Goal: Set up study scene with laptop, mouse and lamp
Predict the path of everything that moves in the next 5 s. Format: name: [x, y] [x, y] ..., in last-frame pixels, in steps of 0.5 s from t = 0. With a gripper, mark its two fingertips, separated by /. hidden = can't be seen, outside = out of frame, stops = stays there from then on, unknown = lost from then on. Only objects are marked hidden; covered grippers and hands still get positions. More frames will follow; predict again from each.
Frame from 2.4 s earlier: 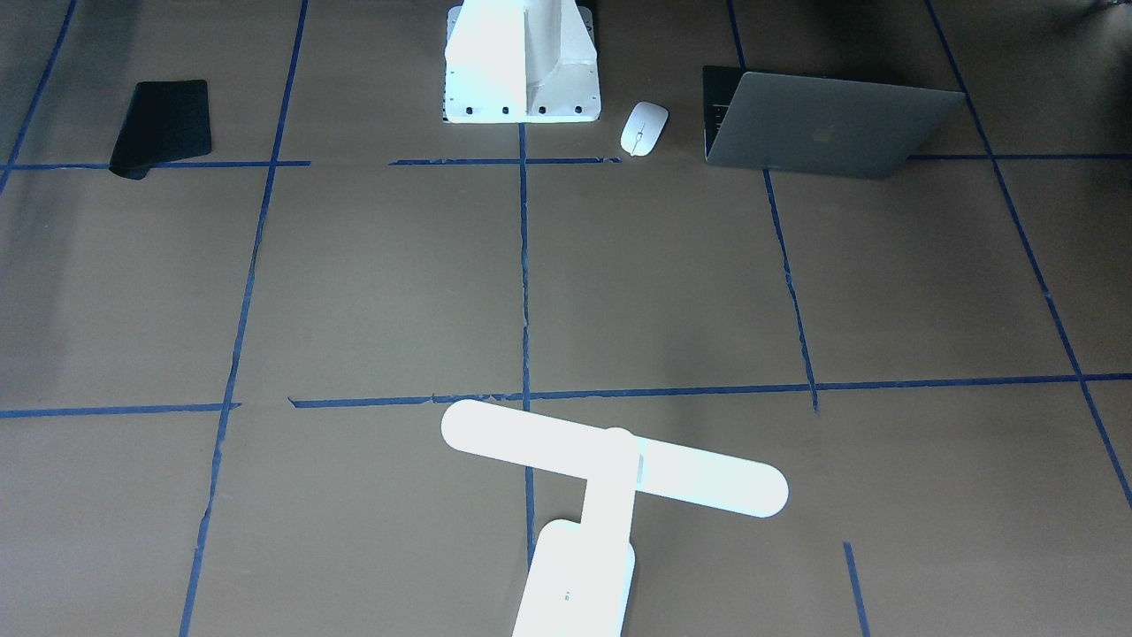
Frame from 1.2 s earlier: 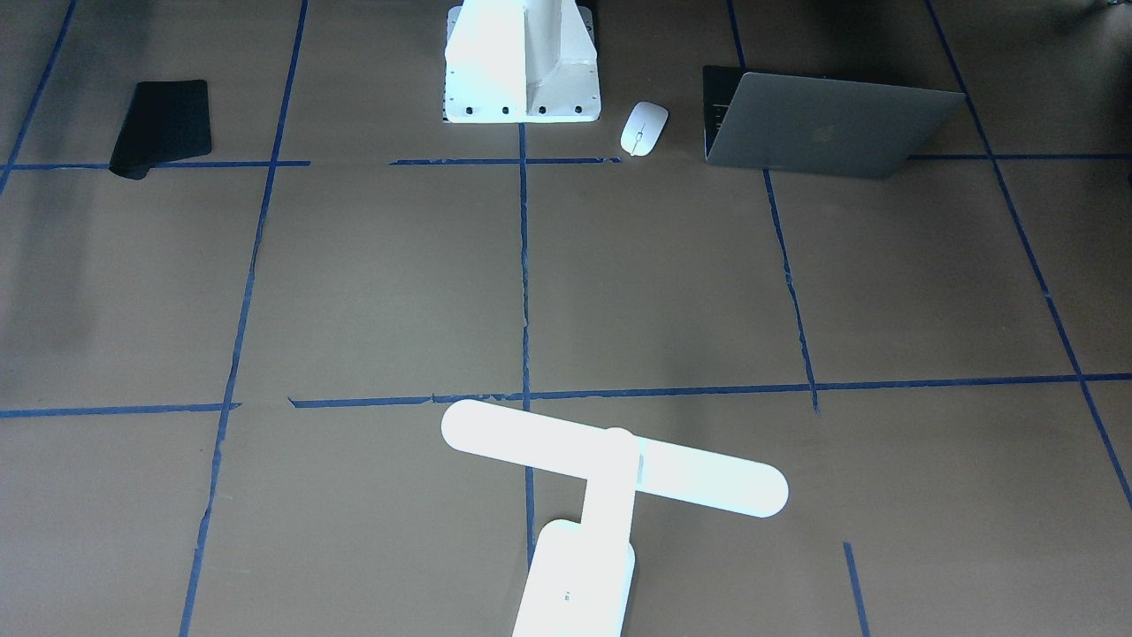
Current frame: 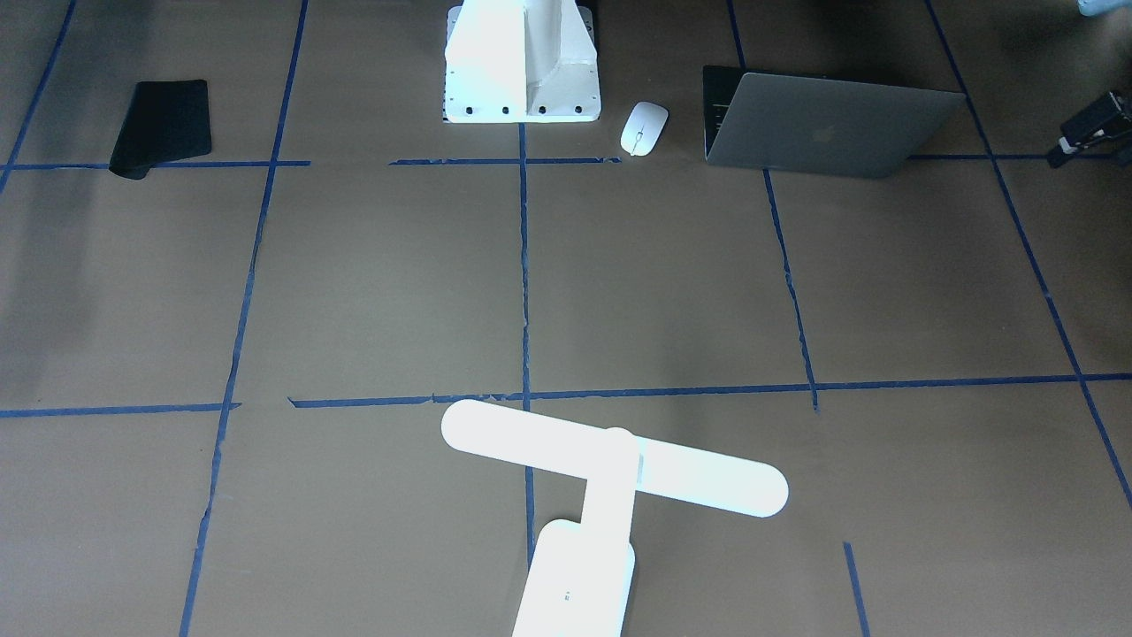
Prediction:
silver laptop: [823, 122] [823, 122] [823, 122] [823, 122] [823, 122] [823, 122] [823, 123] [823, 126] [824, 129] [786, 182] [745, 240]
robot's left gripper: [1112, 161]/[1052, 162] [1035, 115]/[986, 132] [956, 71]/[923, 104] [878, 67]/[860, 111] [855, 64]/[845, 111] [855, 64]/[848, 104] [851, 72]/[845, 104] [844, 87]/[840, 107] [836, 105]/[836, 108] [824, 140]/[823, 143] [752, 216]/[751, 219]

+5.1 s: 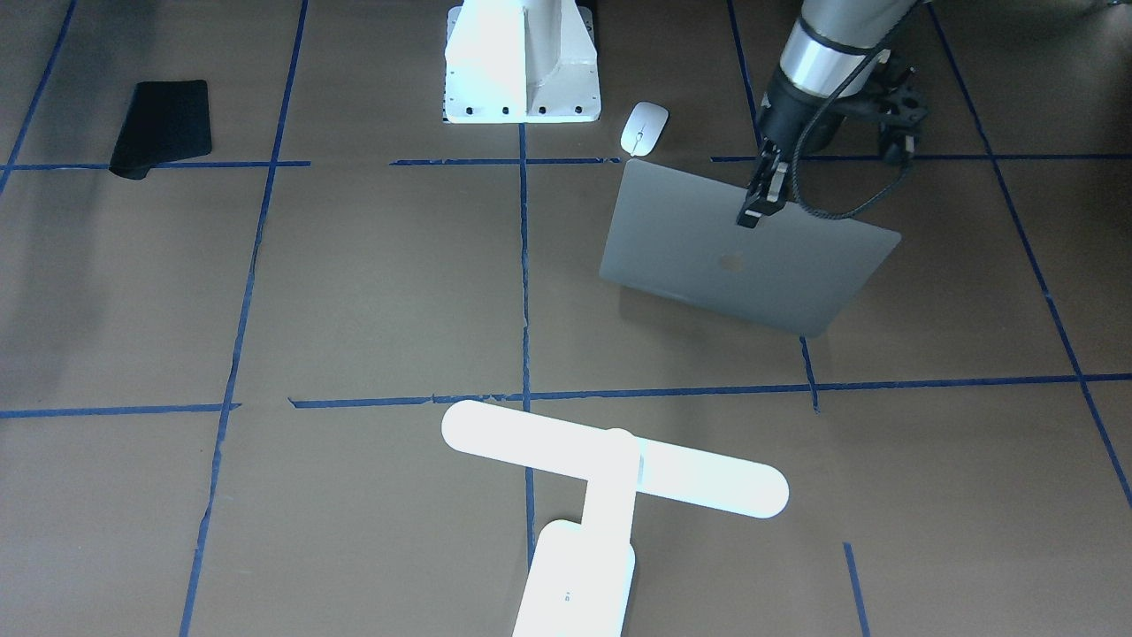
silver laptop: [741, 246] [640, 308] [587, 338] [560, 351] [542, 361] stops
robot's left gripper: [744, 223]/[743, 226] [634, 291]/[633, 295] [551, 331]/[550, 335] [546, 356]/[546, 360] [541, 363]/[541, 367] [541, 364]/[541, 384] [542, 340]/[533, 404] [548, 323]/[527, 384] [559, 286]/[531, 341] [605, 271]/[575, 320] [633, 265]/[601, 312]
robot's right gripper: outside outside outside outside outside outside outside [54, 212]/outside [107, 183]/[53, 188] [114, 163]/[61, 165] [147, 155]/[96, 152]

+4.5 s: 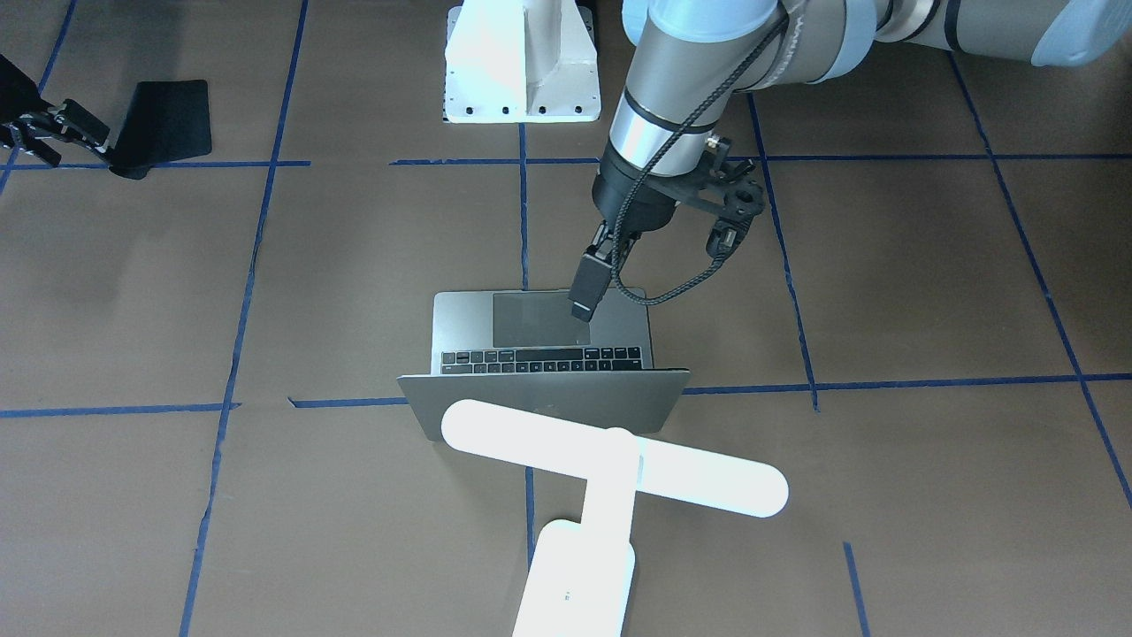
black mouse pad: [164, 126] [164, 126] [164, 126] [164, 126] [177, 133] [190, 141] [212, 170] [254, 252] [296, 334] [317, 383] [321, 397]
robot's left gripper: [609, 269]/[580, 317] [635, 265]/[602, 312] [641, 262]/[607, 308] [640, 256]/[605, 301] [641, 254]/[605, 299] [646, 252]/[611, 297] [660, 234]/[626, 276] [650, 207]/[613, 243] [654, 181]/[607, 206] [676, 161]/[621, 172] [697, 143]/[642, 146]
robot's right gripper: [116, 162]/[63, 163] [149, 155]/[99, 151] [163, 152]/[114, 148] [154, 155]/[106, 149] [146, 158]/[121, 155] [147, 159]/[146, 159] [177, 187]/[176, 187] [210, 254]/[209, 254] [247, 357]/[246, 357] [268, 418]/[268, 418] [272, 424]/[272, 424]

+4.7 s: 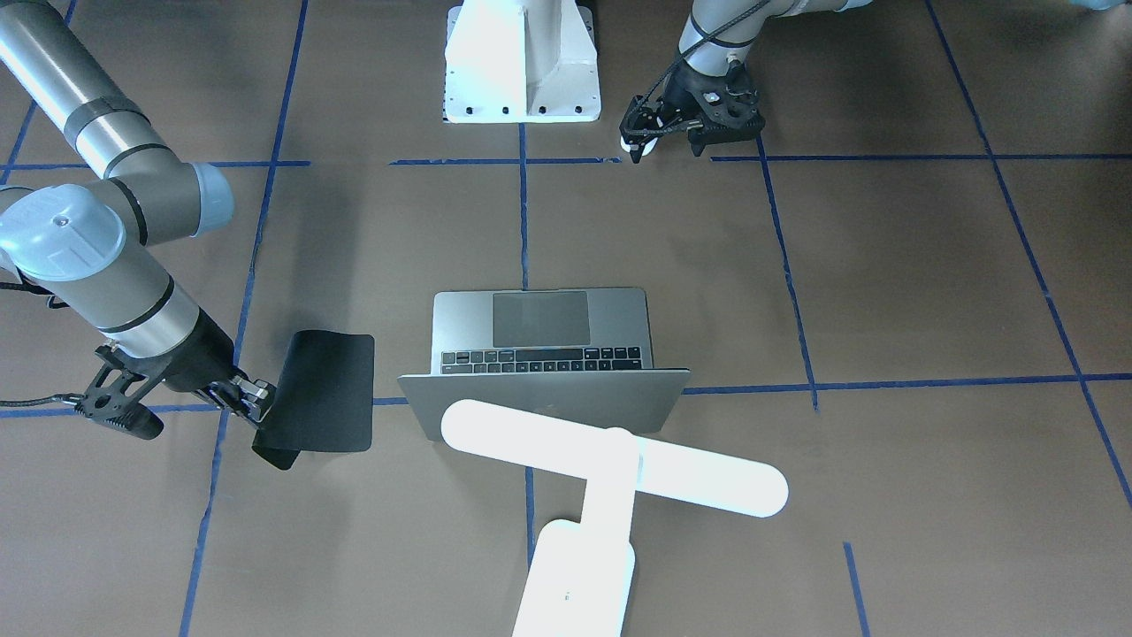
white computer mouse: [644, 127] [644, 127] [644, 127] [644, 127] [644, 127] [644, 127] [644, 127] [635, 128] [599, 131] [562, 143] [506, 190]
robot's left gripper: [691, 153]/[635, 160] [694, 132]/[640, 134] [680, 118]/[628, 109] [674, 125]/[626, 105] [664, 142]/[619, 119] [665, 144]/[619, 122] [666, 141]/[622, 119] [660, 139]/[631, 125] [624, 138]/[594, 121] [578, 157]/[545, 139] [533, 201]/[497, 186]
robot's right gripper: [270, 423]/[270, 423] [275, 424]/[273, 424] [285, 428]/[244, 417] [221, 420]/[171, 403] [200, 412]/[152, 396] [201, 408]/[153, 393] [203, 405]/[154, 391] [202, 404]/[154, 390] [188, 387]/[141, 373] [169, 375]/[124, 360] [153, 364]/[107, 350]

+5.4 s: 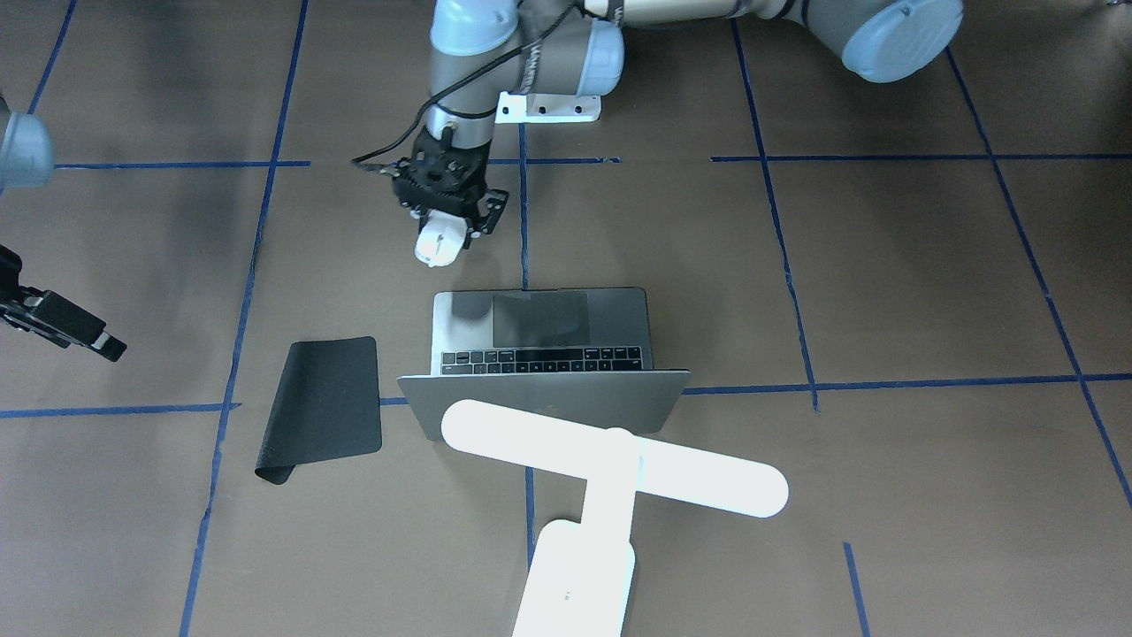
white computer mouse: [442, 237] [399, 286] [356, 334] [327, 370] [332, 377] [338, 384] stops
robot's left gripper: [467, 245]/[428, 232] [390, 304]/[347, 293] [359, 351]/[314, 342] [354, 372]/[309, 365] [358, 378]/[302, 369] [356, 376]/[286, 364] [325, 364]/[250, 348] [297, 318]/[215, 300] [362, 260]/[280, 239] [475, 244]/[401, 224] [594, 251]/[525, 231]
robot's right gripper: [126, 353]/[80, 341] [103, 345]/[56, 333] [99, 342]/[52, 330] [95, 337]/[49, 324] [93, 332]/[47, 321] [94, 331]/[48, 321] [97, 331]/[51, 321] [87, 315]/[41, 307] [59, 293]/[15, 286] [35, 292]/outside [22, 291]/outside

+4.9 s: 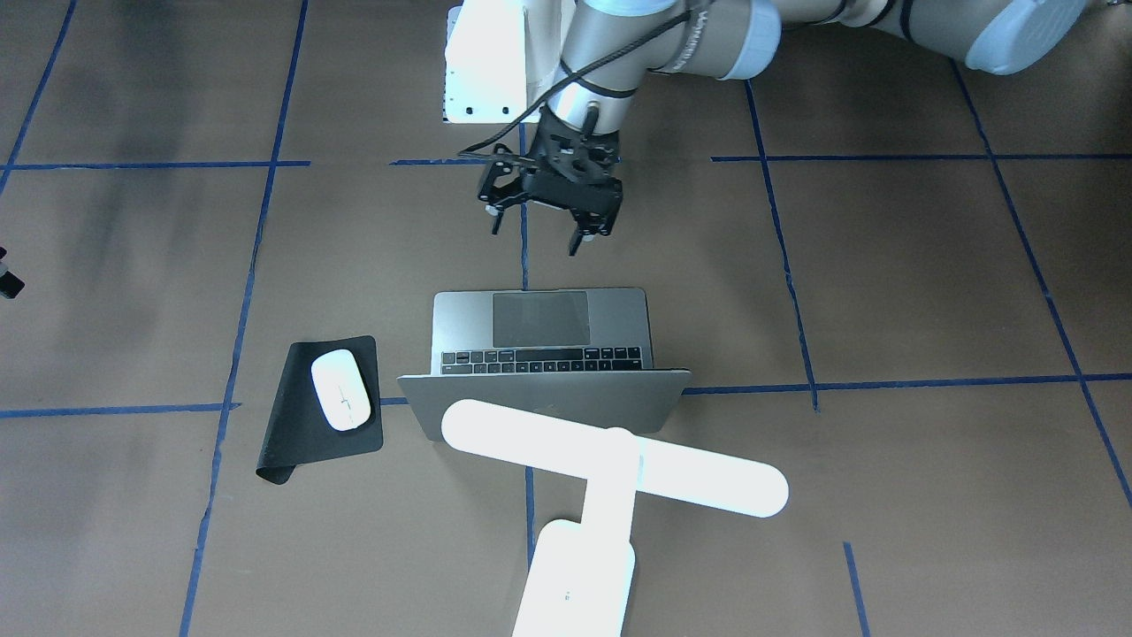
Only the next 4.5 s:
robot's left gripper: [567, 252]/[497, 232] [689, 242]/[620, 222] [849, 239]/[781, 218] [1022, 207]/[953, 188] outside/[1107, 167] outside outside/[1127, 119] stops
robot's right gripper: [23, 292]/outside [20, 287]/outside outside outside outside outside outside outside stops

